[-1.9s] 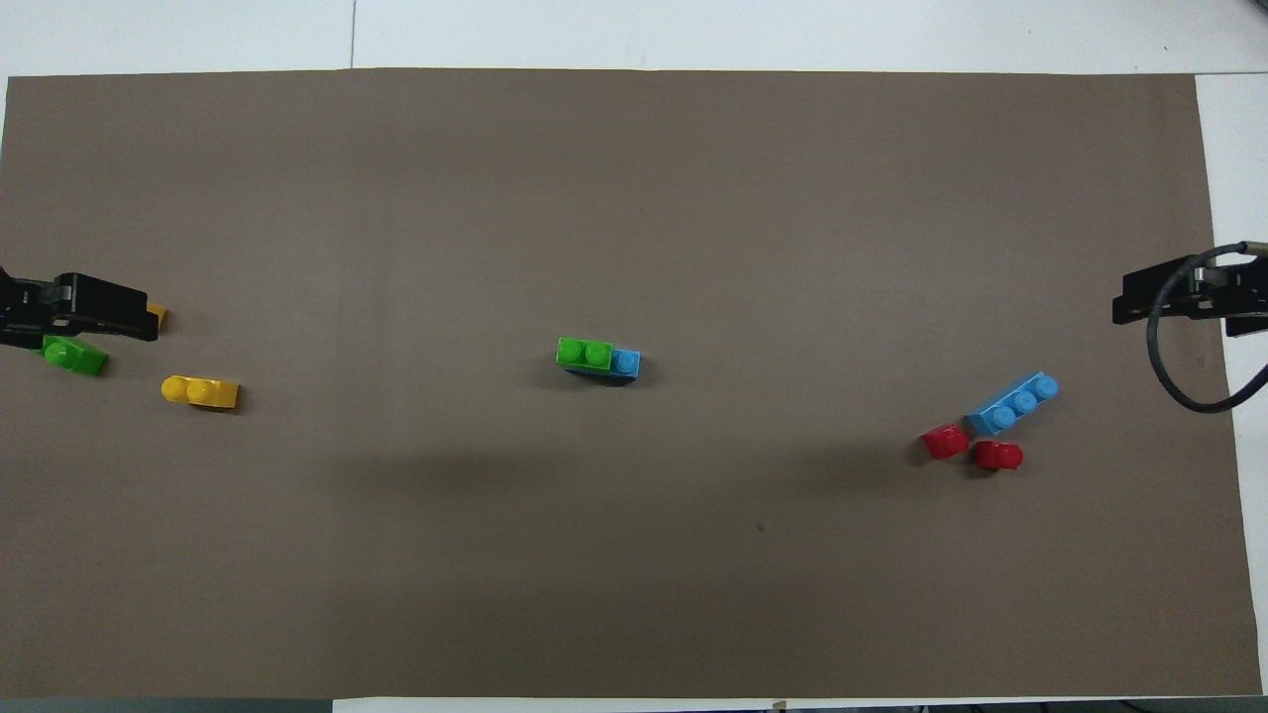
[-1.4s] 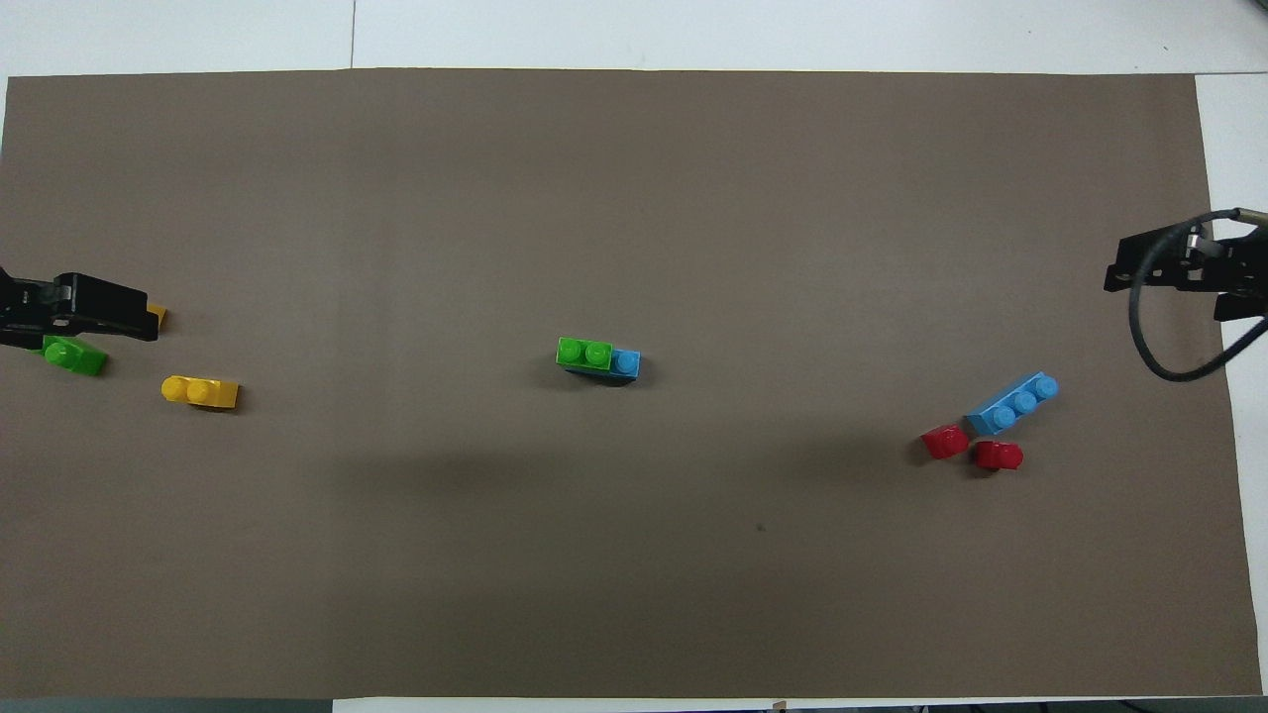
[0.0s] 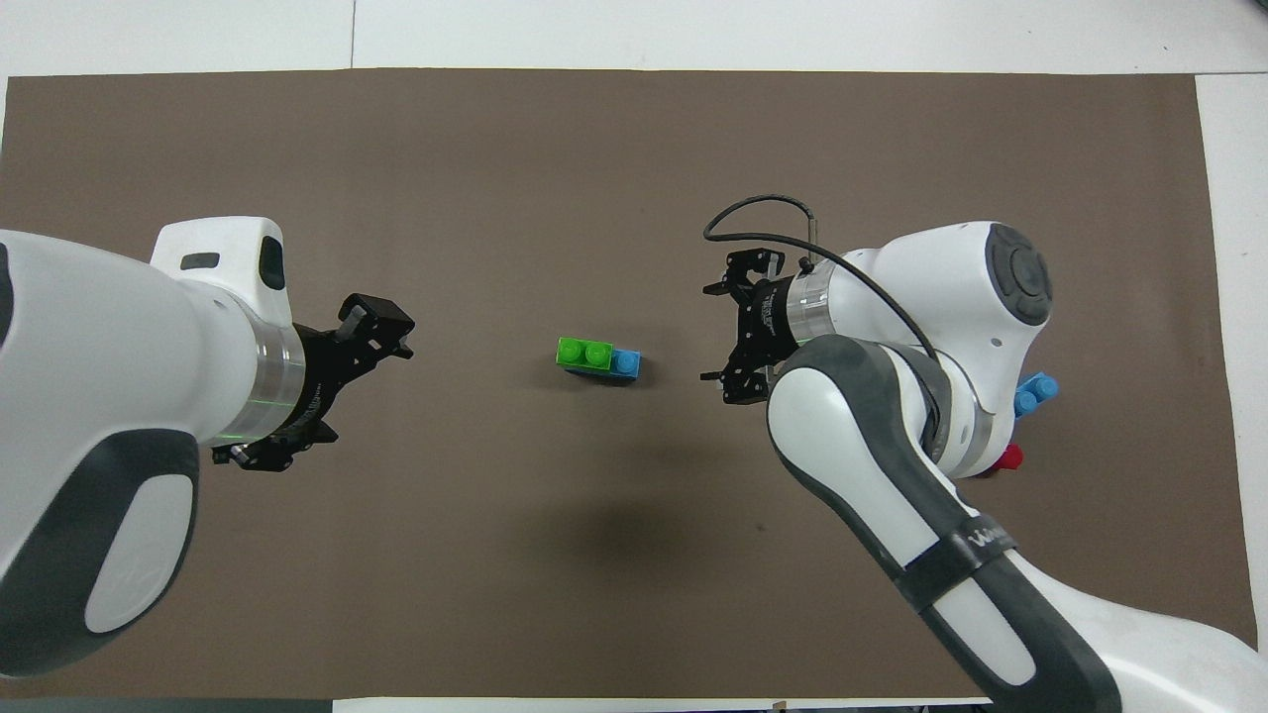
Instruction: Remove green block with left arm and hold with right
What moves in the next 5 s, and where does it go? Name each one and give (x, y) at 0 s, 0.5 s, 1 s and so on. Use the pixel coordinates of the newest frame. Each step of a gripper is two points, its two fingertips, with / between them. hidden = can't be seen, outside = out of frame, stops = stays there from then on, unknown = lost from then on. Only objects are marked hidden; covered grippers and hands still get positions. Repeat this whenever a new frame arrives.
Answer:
green block: (584, 355) (584, 355) (584, 355) (584, 355) (581, 360) (577, 366) hidden hidden hidden (568, 375) (550, 372)
robot's left gripper: (395, 347)/(325, 423) (491, 352)/(467, 444) (544, 332)/(541, 415) (550, 305)/(552, 384) (555, 307)/(556, 382) (563, 310)/(565, 384) (576, 328)/(577, 400) (570, 337)/(569, 409) (564, 351)/(560, 403) (559, 358)/(556, 392) (557, 359)/(556, 386)
robot's right gripper: (710, 372)/(711, 293) (659, 380)/(666, 308) (638, 388)/(644, 319) (625, 393)/(631, 327) (623, 380)/(627, 341) (616, 380)/(617, 355) (608, 388)/(608, 363) stops

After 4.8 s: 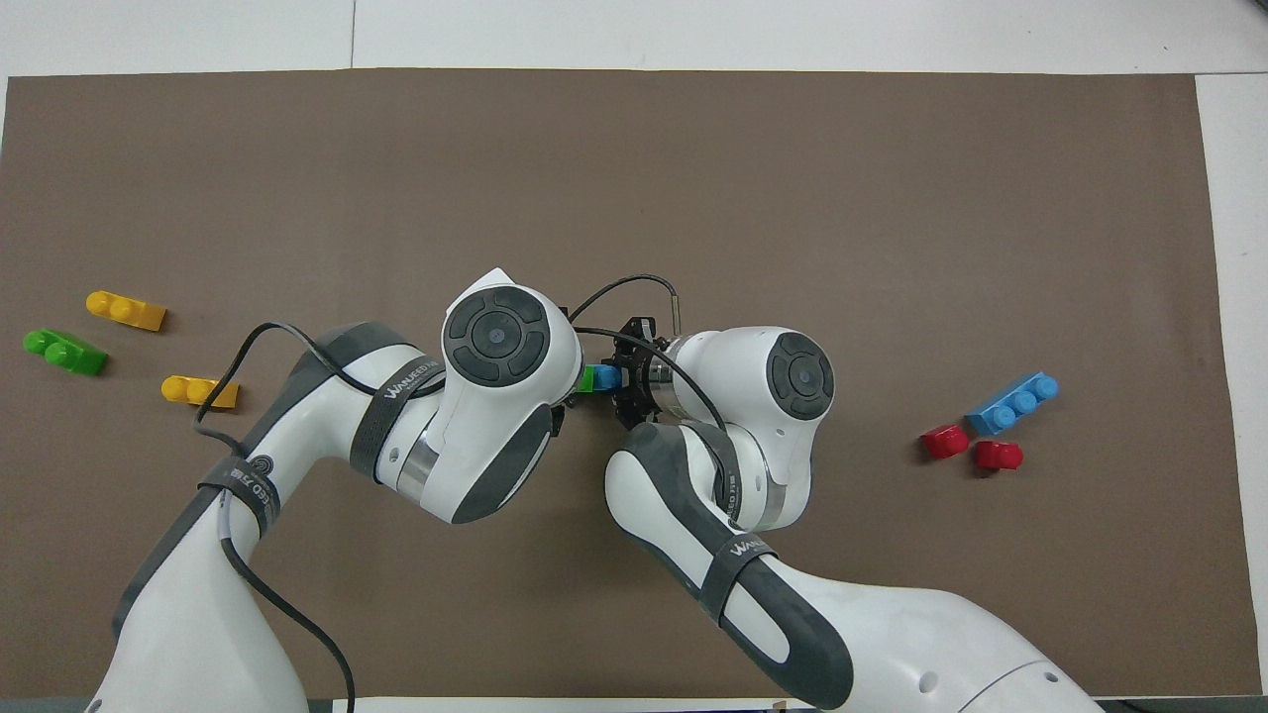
green block: (567, 376) (533, 367) (439, 359) (294, 350) (211, 330) (189, 299) (213, 282) (223, 278) stops
long blue block: (584, 376) (584, 376) (658, 333) (880, 297) (946, 310) (938, 332) (935, 342) stops
robot's left gripper: (558, 360)/(556, 386) (540, 349)/(538, 378) (437, 337)/(433, 368) (278, 326)/(267, 357) (183, 312)/(171, 341) (175, 276)/(164, 302) (208, 263)/(197, 286) (216, 259)/(202, 282) (229, 223)/(182, 278) (194, 224)/(120, 266) (140, 263)/(40, 288)
robot's right gripper: (608, 389)/(608, 363) (609, 388)/(608, 363) (650, 363)/(648, 337) (915, 298)/(910, 269) (977, 322)/(972, 295) (956, 341)/(951, 316) (965, 355)/(955, 305) (1016, 334)/(988, 262) (1140, 315)/(1056, 272) (1193, 330)/(1091, 310) (1220, 323)/(1112, 307)

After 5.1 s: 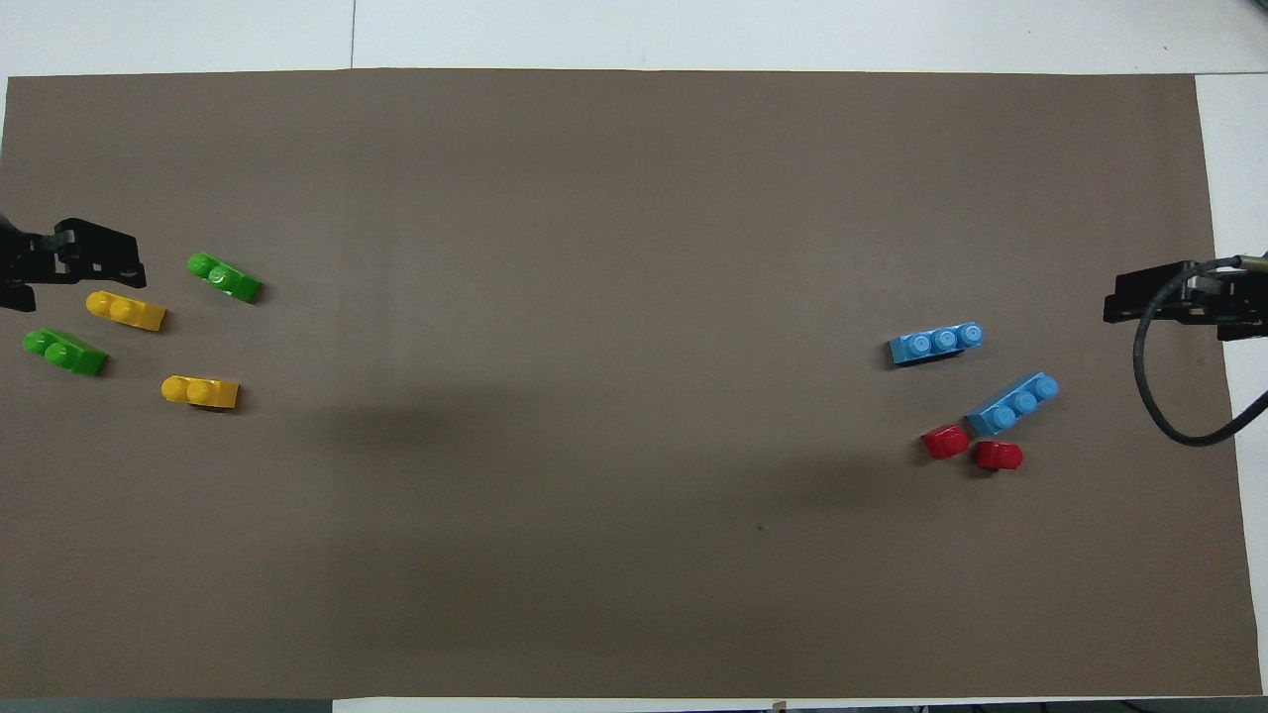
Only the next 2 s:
robot's left gripper: (129, 277)/(24, 300) (111, 333)/outside (120, 349)/(9, 356) stops

